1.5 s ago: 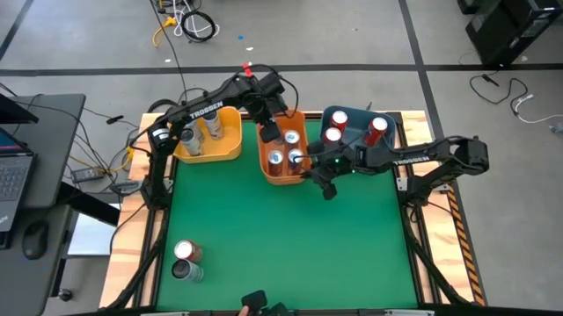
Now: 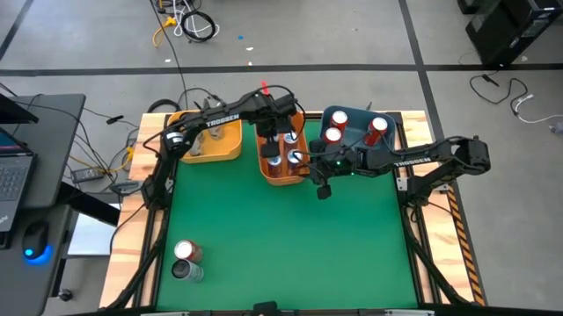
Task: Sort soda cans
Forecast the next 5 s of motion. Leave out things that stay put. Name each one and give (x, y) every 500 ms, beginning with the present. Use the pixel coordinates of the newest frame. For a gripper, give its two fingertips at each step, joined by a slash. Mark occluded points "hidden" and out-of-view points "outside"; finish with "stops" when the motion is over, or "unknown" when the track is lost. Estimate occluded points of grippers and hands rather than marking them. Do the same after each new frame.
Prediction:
yellow bin: (206, 136) (206, 136) (206, 136) (204, 136) (204, 136) (203, 136) (205, 140) (204, 147) (202, 156) (201, 160) (200, 163)
silver can with black top: (191, 142) (191, 142) (191, 142) (190, 142) (190, 142) (189, 142) (189, 144) (188, 150) (185, 159) stops
silver can with black top: (194, 128) (194, 128) (194, 128) hidden (191, 126) (191, 126) (194, 128) (199, 136) (198, 146) stops
silver can with black top: (213, 125) (213, 125) (213, 125) (213, 125) (213, 125) (212, 124) (215, 129) (218, 143) (216, 157) (214, 161) (212, 162)
robot's left gripper: (270, 132)/(272, 148) (265, 129)/(267, 148) (252, 123)/(257, 141) (235, 145)/(241, 156) (235, 143)/(243, 152) (234, 142)/(241, 152) (236, 161)/(236, 162) (221, 181)/(221, 181) (207, 197)/(207, 198) (212, 198)/(213, 208) (232, 168)/(239, 179)

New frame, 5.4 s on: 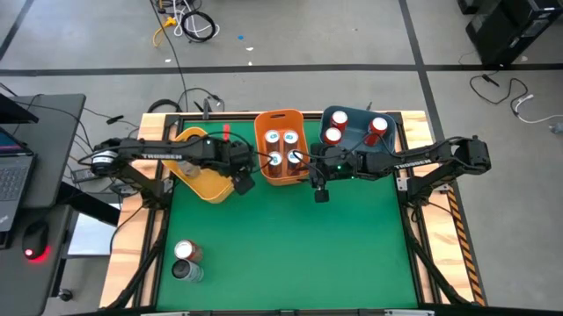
yellow bin: (199, 165) (201, 165) (218, 152) stops
silver can with black top: (182, 163) (185, 162) (207, 139) stops
silver can with black top: (198, 149) (199, 147) (225, 135) stops
silver can with black top: (211, 163) (214, 162) (231, 154) stops
robot's left gripper: (236, 166)/(244, 175) (240, 171)/(242, 176) (241, 180)/(241, 181) (236, 182)/(236, 183) (237, 176)/(238, 181) (227, 201)/(228, 214) (202, 253)/(204, 267) (181, 282)/(184, 297) (181, 268)/(186, 284) (179, 262)/(193, 282) (174, 259)/(189, 280)
robot's right gripper: (297, 179)/(297, 172) (297, 179)/(297, 172) (297, 179)/(297, 172) (297, 179)/(297, 172) (297, 179)/(297, 171) (297, 182)/(296, 174) (295, 198)/(295, 188) (296, 205)/(296, 193) stops

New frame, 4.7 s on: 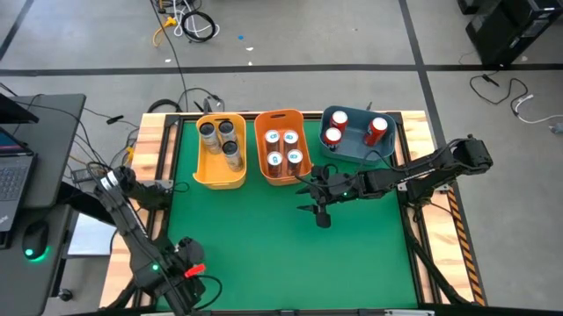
silver can with black top: hidden hidden hidden hidden hidden (245, 208) (226, 174) (214, 163) (210, 159) (212, 158) (215, 158)
robot's left gripper: (175, 259)/(190, 279) (176, 262)/(191, 282) (179, 264)/(192, 284) (185, 265)/(194, 279) (212, 241)/(221, 255) (228, 186)/(238, 198) (209, 156)/(221, 164) (196, 151)/(208, 158) (190, 152)/(202, 160) (201, 149)/(212, 158) (207, 149)/(217, 158)

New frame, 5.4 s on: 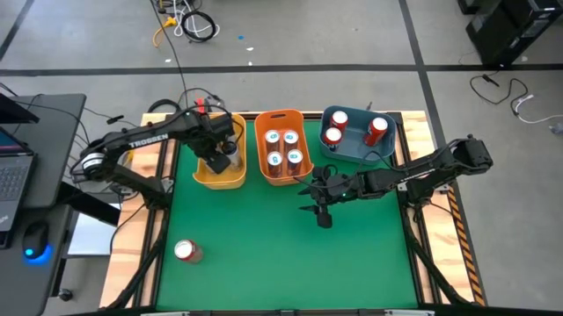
blue bin: (357, 135) (357, 135) (357, 135) (357, 135) (357, 135) (357, 136) (357, 138) (353, 138) (343, 137) (337, 137) (334, 137)
red soda can: (332, 140) (332, 140) (332, 140) (332, 140) (332, 140) (332, 140) (332, 140) (329, 137) (320, 129) (316, 125) (315, 124)
robot's left gripper: (206, 153)/(216, 162) (200, 149)/(215, 164) (194, 149)/(208, 166) (202, 142)/(216, 162) (213, 144)/(221, 167) (218, 154)/(222, 179) (221, 156)/(225, 181) stops
robot's right gripper: (299, 208)/(299, 196) (299, 208)/(299, 195) (297, 207)/(296, 193) (327, 184)/(328, 171) (370, 167)/(371, 159) (382, 166)/(382, 155) (383, 164)/(383, 163) (362, 173)/(362, 173) (333, 167)/(333, 166) (313, 165)/(314, 163) (305, 164)/(307, 156)

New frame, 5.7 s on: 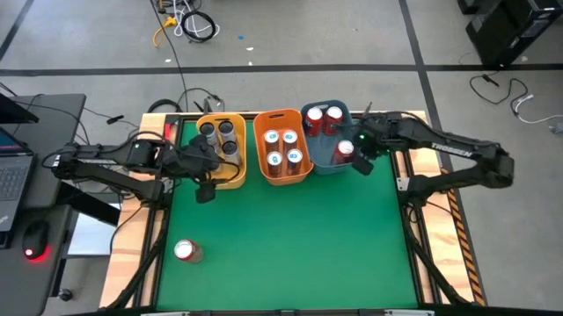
orange bin: (282, 147) (281, 147) (273, 147) stops
blue bin: (329, 138) (327, 137) (322, 137) (322, 137) (322, 137) (322, 140) (322, 143) (320, 149) stops
red soda can: (333, 121) (332, 121) (332, 122) (332, 122) (332, 123) (332, 125) (332, 128) (329, 134) stops
red soda can: (314, 122) (313, 120) (312, 118) (312, 118) (312, 118) (312, 121) (312, 125) (310, 131) stops
red soda can: (342, 154) (340, 154) (331, 154) hidden hidden hidden hidden hidden hidden hidden hidden
brown can with white top: (290, 143) (289, 143) (281, 144) stops
brown can with white top: (274, 163) (273, 163) (262, 163) stops
brown can with white top: (294, 162) (292, 162) (282, 162) (282, 162) stops
robot's left gripper: (225, 160)/(228, 180) (232, 176)/(232, 177) (230, 181)/(230, 181) (230, 191)/(230, 191) (225, 196)/(225, 196) (224, 195)/(224, 195) (224, 196)/(224, 196) (224, 196)/(224, 196) (224, 195)/(224, 195) (225, 196)/(225, 196) (217, 209)/(217, 213)
robot's right gripper: (363, 150)/(363, 150) (357, 153)/(357, 153) (346, 158)/(346, 158) (340, 155)/(340, 153) (312, 173)/(314, 166) (312, 171)/(313, 165) (312, 176)/(312, 176) (313, 185)/(313, 185) (316, 187)/(316, 187) (311, 185)/(311, 183) (308, 187)/(309, 173)

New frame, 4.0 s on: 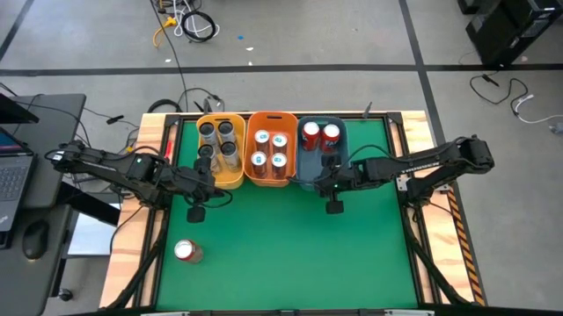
robot's left gripper: (224, 195)/(224, 195) (225, 196)/(225, 196) (217, 209)/(217, 213) (194, 247)/(196, 254) (188, 250)/(197, 267) (184, 248)/(196, 269) (177, 236)/(189, 256) (177, 238)/(189, 258) (181, 246)/(190, 263) (205, 229)/(212, 246) (250, 174)/(255, 191)
robot's right gripper: (316, 187)/(316, 187) (311, 185)/(311, 183) (308, 187)/(309, 173) (303, 200)/(304, 182) (302, 208)/(302, 189) (303, 210)/(303, 192) (303, 210)/(303, 192) (303, 210)/(303, 192) (304, 211)/(303, 193) (309, 204)/(309, 201) (330, 190)/(330, 190)

